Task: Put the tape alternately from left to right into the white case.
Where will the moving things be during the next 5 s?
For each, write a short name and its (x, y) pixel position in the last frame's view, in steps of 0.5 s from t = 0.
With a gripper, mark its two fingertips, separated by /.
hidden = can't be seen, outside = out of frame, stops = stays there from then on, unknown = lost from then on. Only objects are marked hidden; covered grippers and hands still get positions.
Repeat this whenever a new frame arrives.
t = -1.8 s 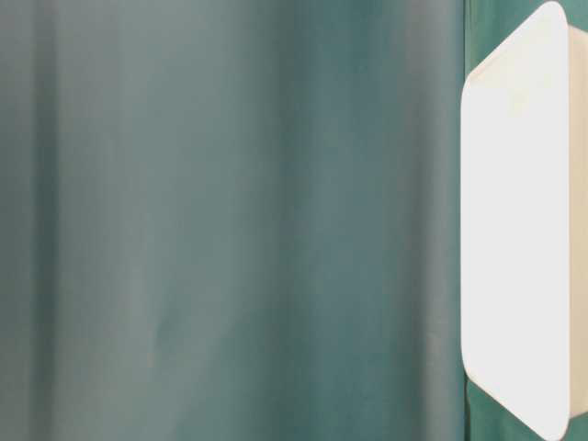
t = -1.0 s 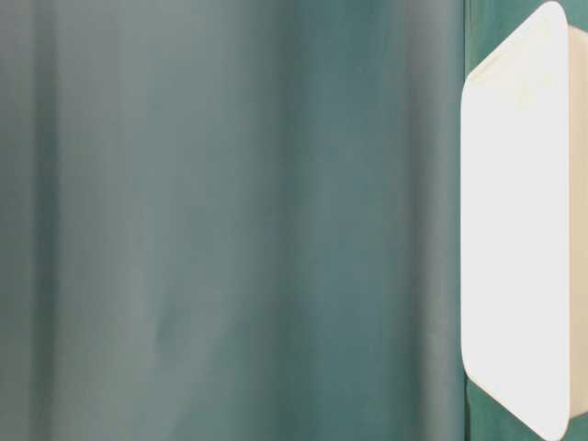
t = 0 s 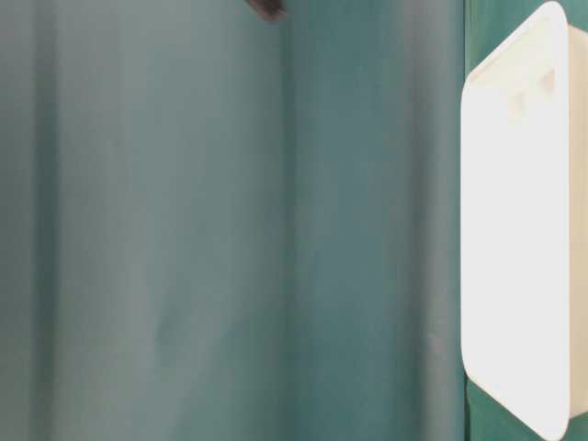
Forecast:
right gripper: (280, 17)/(299, 0) (373, 86)/(406, 57) (443, 127)/(490, 87) (482, 126)/(540, 80) (561, 85)/(586, 23) (579, 83)/(586, 26) (586, 88)/(586, 38) (586, 93)/(586, 57) (586, 94)/(586, 74) (586, 105)/(586, 94) (571, 132)/(578, 126)
left gripper: outside outside (476, 439)/(514, 439) (493, 435)/(534, 439) (496, 435)/(537, 439) (496, 435)/(537, 439) (496, 435)/(537, 439) outside outside outside outside

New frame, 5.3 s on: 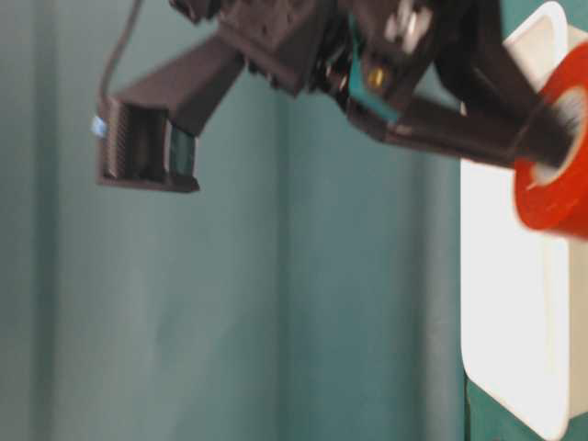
red tape roll: (575, 142) (547, 207) (520, 272) (504, 323) (527, 321) (533, 325) (552, 325) stops
right gripper: (551, 152)/(567, 149) (528, 212)/(540, 212) (504, 273)/(514, 275) (492, 320)/(499, 324) (518, 320)/(525, 322) (518, 325)/(527, 329) (509, 330)/(523, 338) (473, 330)/(485, 335) (417, 300)/(432, 294) (412, 241)/(453, 224) (438, 182)/(488, 133)

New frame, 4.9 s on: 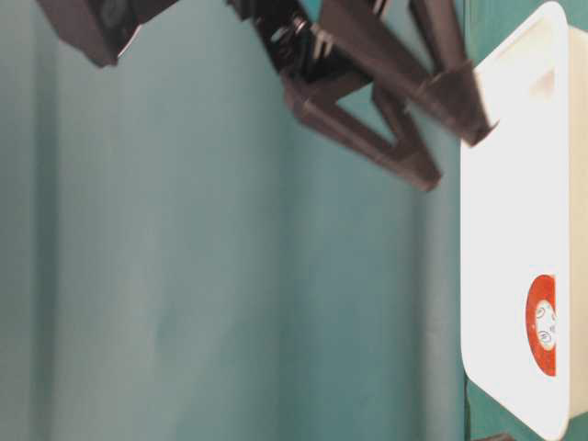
right gripper: (435, 185)/(483, 137) (453, 171)/(504, 121) (460, 165)/(513, 114) (462, 164)/(514, 112) (464, 163)/(518, 109) (465, 162)/(519, 108) stops

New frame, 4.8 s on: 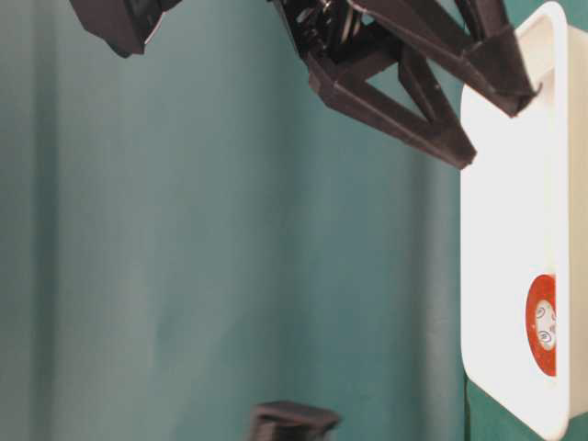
black tape roll: hidden hidden (482, 377) (455, 336) (471, 319) (487, 315) (503, 310) (512, 308) stops
left gripper: outside outside (467, 375)/(474, 380) (446, 337)/(451, 339) (460, 323)/(465, 324) (465, 321)/(471, 323) (470, 320)/(477, 323) (466, 336)/(482, 339) (458, 375)/(489, 378) (476, 404)/(514, 413) (490, 426)/(532, 439)

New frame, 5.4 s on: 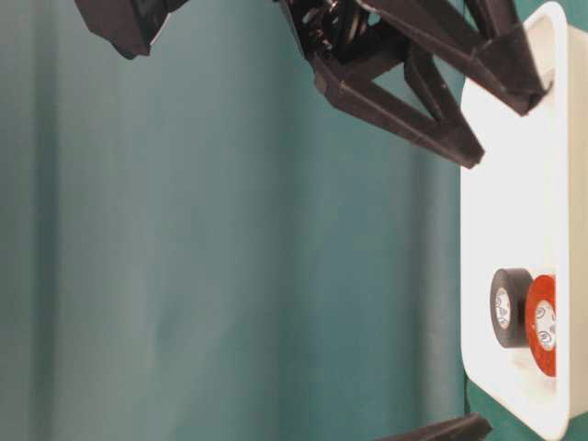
white tape roll: hidden hidden hidden hidden hidden hidden hidden hidden (535, 131) (517, 146) (494, 177)
right gripper: (478, 162)/(534, 107) (495, 147)/(552, 91) (547, 96)/(582, 37) (577, 62)/(586, 9) (586, 55)/(586, 8) (586, 60)/(586, 25) (586, 68)/(586, 45) (558, 101)/(581, 84) (522, 133)/(570, 123) (508, 150)/(550, 146) (490, 185)/(522, 190)

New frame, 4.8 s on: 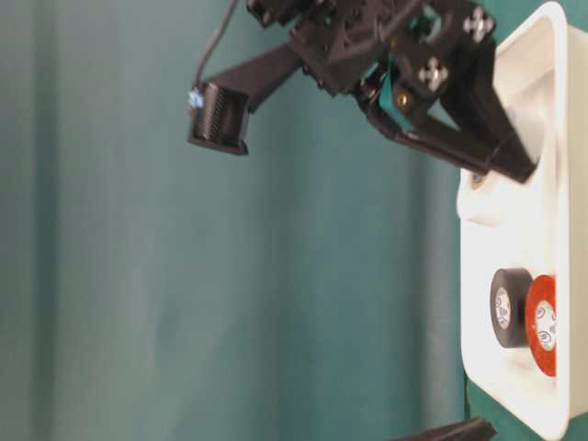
white tape roll: (500, 166) (484, 195) (486, 208) (493, 204) (517, 219) stops
right gripper: (496, 173)/(530, 176) (481, 204)/(507, 211) (484, 219)/(507, 227) (487, 217)/(508, 225) (490, 237)/(503, 246) (489, 231)/(504, 239) (481, 217)/(506, 216) (504, 206)/(548, 190) (528, 185)/(580, 156) (542, 169)/(586, 133) (542, 169)/(586, 133)
left gripper: (493, 426)/(536, 439) (493, 426)/(536, 439) (493, 426)/(536, 439) (494, 426)/(536, 439) (494, 426)/(537, 439) (495, 427)/(537, 439) (495, 427)/(537, 439) (495, 427)/(537, 439) (499, 428)/(541, 439) (530, 426)/(566, 439) (582, 406)/(586, 439)

